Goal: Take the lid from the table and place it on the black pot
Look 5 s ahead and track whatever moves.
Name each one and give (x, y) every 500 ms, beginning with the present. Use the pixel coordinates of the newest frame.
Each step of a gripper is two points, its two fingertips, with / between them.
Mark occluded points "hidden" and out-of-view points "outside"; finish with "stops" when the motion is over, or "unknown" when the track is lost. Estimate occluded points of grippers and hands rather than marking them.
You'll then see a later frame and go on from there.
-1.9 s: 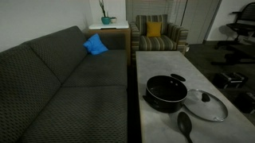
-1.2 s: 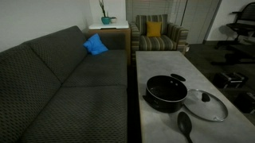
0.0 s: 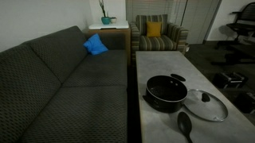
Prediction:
gripper: outside outside outside outside outside outside outside (251, 74)/(232, 74) (238, 86)/(221, 86) (232, 87)/(214, 86) (225, 101)/(205, 99)

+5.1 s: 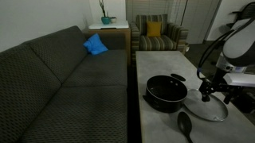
glass lid with black knob: (206, 105) (206, 105) (206, 105) (206, 105) (206, 105) (206, 105) (206, 105) (206, 105) (206, 105) (208, 104) (211, 103)
gripper: (225, 102)/(205, 101) (221, 101)/(203, 99) (223, 102)/(208, 100) (219, 104)/(204, 103) (217, 97)/(202, 96) (214, 94)/(199, 94) (212, 97)/(198, 96) (208, 98)/(198, 97) (206, 98)/(200, 97) (208, 98)/(202, 98) (216, 87)/(210, 87)

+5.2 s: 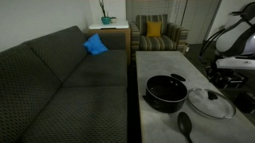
glass lid with black knob: (212, 103) (211, 103) (211, 103) (210, 103) (209, 103) (208, 103) (207, 103) (206, 102) (208, 97) (212, 87) (206, 80)
gripper: (216, 82)/(210, 82) (216, 85)/(207, 84) (222, 91)/(207, 91) (223, 96)/(213, 100) (214, 98)/(204, 101) (210, 97)/(204, 99) (208, 97)/(204, 99) (208, 97)/(203, 99) (209, 92)/(204, 93) (214, 82)/(208, 83) (209, 73)/(203, 75)

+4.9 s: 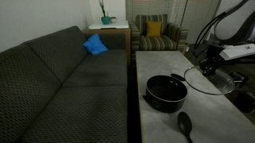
glass lid with black knob: (209, 80) (188, 81) (174, 84) (166, 88) (166, 84) (167, 83) (167, 85) (166, 85) (167, 86) (167, 88) (168, 89)
gripper: (211, 74)/(205, 75) (191, 75)/(185, 76) (176, 77)/(171, 79) (167, 81)/(163, 84) (168, 77)/(163, 80) (169, 78)/(165, 80) (169, 78)/(165, 80) (168, 79)/(164, 81) (169, 80)/(164, 82) (170, 82)/(165, 84) (174, 82)/(165, 86)

